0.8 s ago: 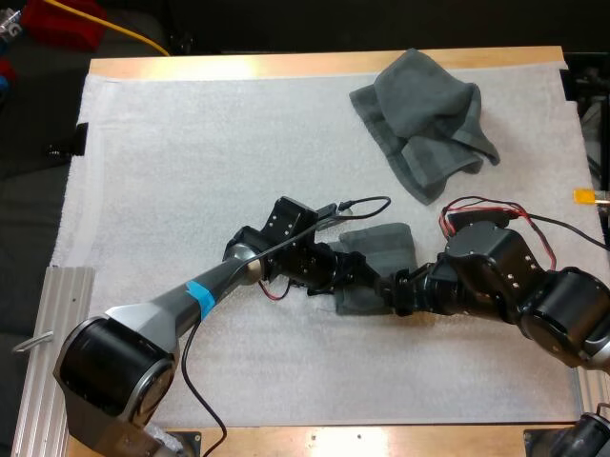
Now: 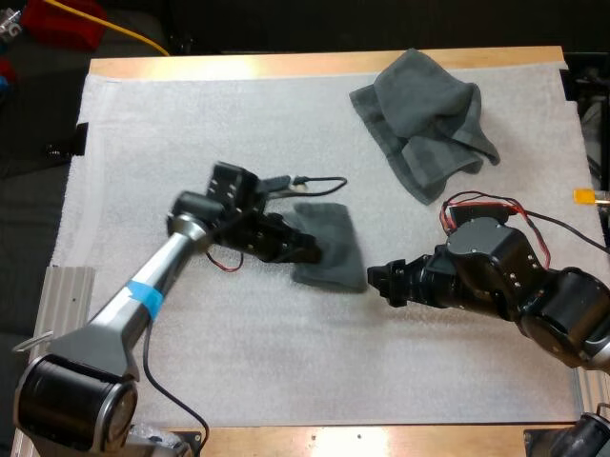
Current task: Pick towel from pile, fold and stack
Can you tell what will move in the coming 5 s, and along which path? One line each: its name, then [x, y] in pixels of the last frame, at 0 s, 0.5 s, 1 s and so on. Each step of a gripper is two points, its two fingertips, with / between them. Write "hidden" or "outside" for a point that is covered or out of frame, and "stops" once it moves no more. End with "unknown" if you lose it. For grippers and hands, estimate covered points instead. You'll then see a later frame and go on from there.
folded gray towel: [324, 248] [253, 251] [189, 251] [154, 252] [148, 256] stops
robot's left gripper: [330, 248]/[331, 248] [240, 249]/[241, 249] [170, 247]/[172, 246] [130, 241]/[145, 239] [112, 234]/[151, 227] [146, 260]/[181, 252] [149, 263]/[184, 254] [146, 235]/[182, 224] [150, 227]/[186, 219] [176, 234]/[214, 234] [170, 241]/[209, 242]
robot's right gripper: [371, 274]/[415, 251] [368, 278]/[411, 254] [364, 279]/[406, 255] [362, 285]/[402, 259] [361, 285]/[401, 259] [357, 279]/[397, 253] [357, 279]/[397, 253] [358, 281]/[397, 251] [387, 268]/[429, 236] [454, 233]/[505, 209] [538, 237]/[600, 213]

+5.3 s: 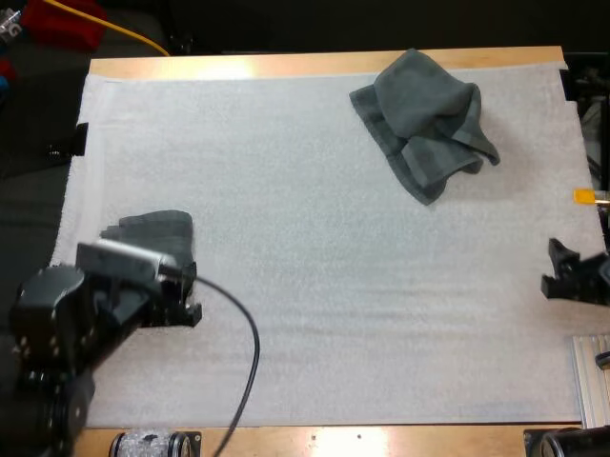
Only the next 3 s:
robot's left gripper: [151, 253]/[194, 257] [126, 315]/[174, 325] [118, 390]/[169, 405] [120, 404]/[171, 417] [136, 368]/[183, 380] [155, 353]/[198, 362] [150, 337]/[194, 347]
robot's right gripper: [560, 249]/outside [592, 312]/outside outside outside [579, 339]/outside [548, 333]/outside [548, 332]/outside

